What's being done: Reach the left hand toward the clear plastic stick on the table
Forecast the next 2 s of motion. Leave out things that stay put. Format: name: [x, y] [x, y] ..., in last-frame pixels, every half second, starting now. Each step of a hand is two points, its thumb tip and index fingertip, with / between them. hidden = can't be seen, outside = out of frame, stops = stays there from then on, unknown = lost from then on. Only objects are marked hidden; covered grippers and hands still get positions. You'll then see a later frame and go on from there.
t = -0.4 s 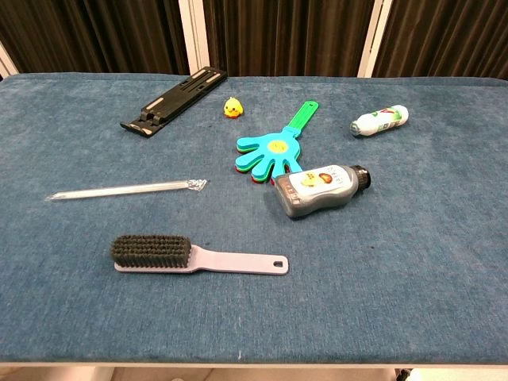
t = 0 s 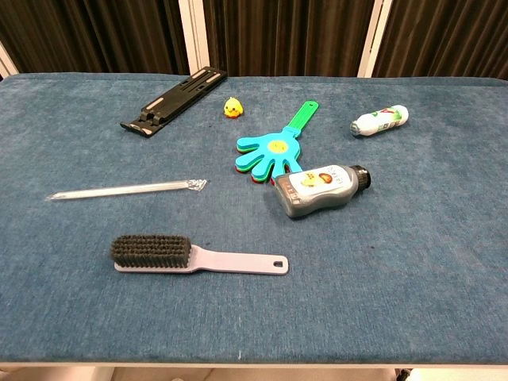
five-fingered robot hand: outside outside [74, 206]/[105, 159] [100, 202]/[120, 174] [110, 198]/[118, 184]

